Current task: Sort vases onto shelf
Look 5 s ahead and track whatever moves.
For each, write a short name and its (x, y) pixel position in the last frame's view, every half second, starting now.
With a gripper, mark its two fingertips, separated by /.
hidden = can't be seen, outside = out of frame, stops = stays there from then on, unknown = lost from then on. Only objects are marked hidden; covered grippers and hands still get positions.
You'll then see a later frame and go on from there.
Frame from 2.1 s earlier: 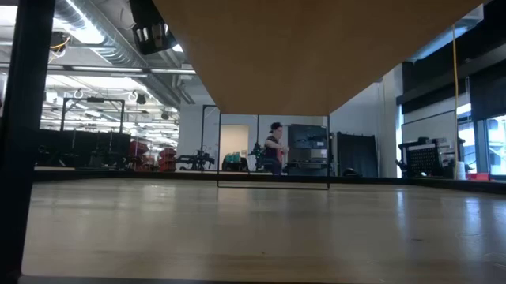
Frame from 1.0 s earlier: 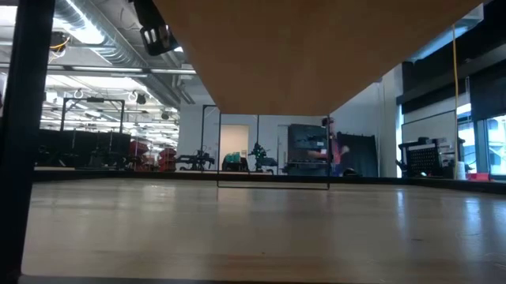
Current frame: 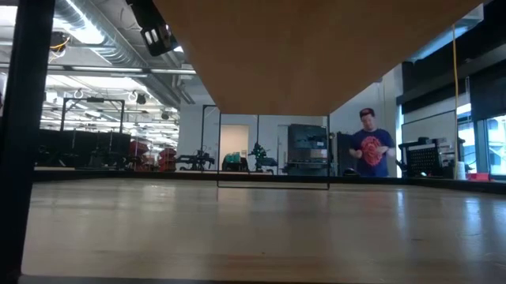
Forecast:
robot's left gripper: (177, 17)/(175, 6) (180, 19)/(177, 9) (182, 21)/(180, 11) (184, 22)/(182, 13) (187, 25)/(185, 16) (187, 25)/(185, 16) (187, 25)/(185, 16) (192, 24)/(190, 15) stops

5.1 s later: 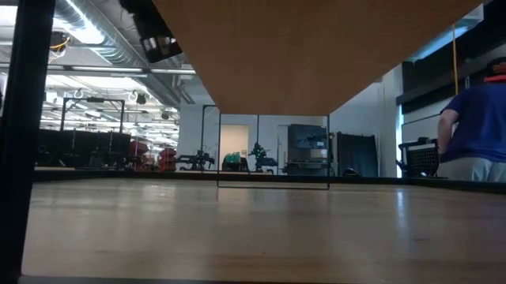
robot's left gripper: (180, 30)/(178, 21) outside outside outside outside outside outside outside outside outside outside

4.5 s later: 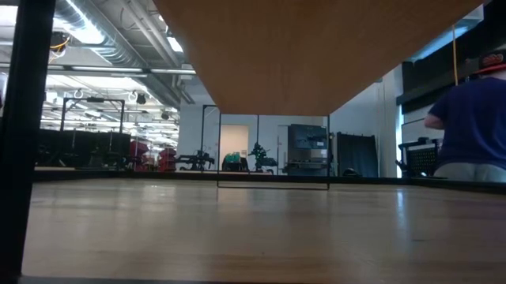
robot's left gripper: outside outside (159, 5)/(159, 5) (178, 7)/(178, 7) outside outside outside (163, 28)/(163, 28) (159, 51)/(159, 51) (151, 126)/(151, 126) (143, 141)/(143, 141)
robot's right gripper: outside outside outside outside outside outside outside outside (424, 27)/(424, 27) (432, 61)/(432, 61) (431, 71)/(431, 71)

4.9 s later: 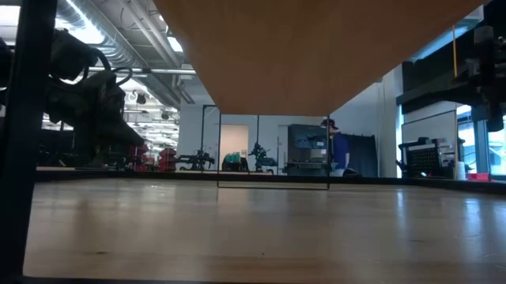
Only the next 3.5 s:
robot's right gripper: (431, 70)/(431, 70) (435, 62)/(435, 62) (426, 51)/(426, 51) (394, 71)/(394, 71) (387, 81)/(387, 81) stops

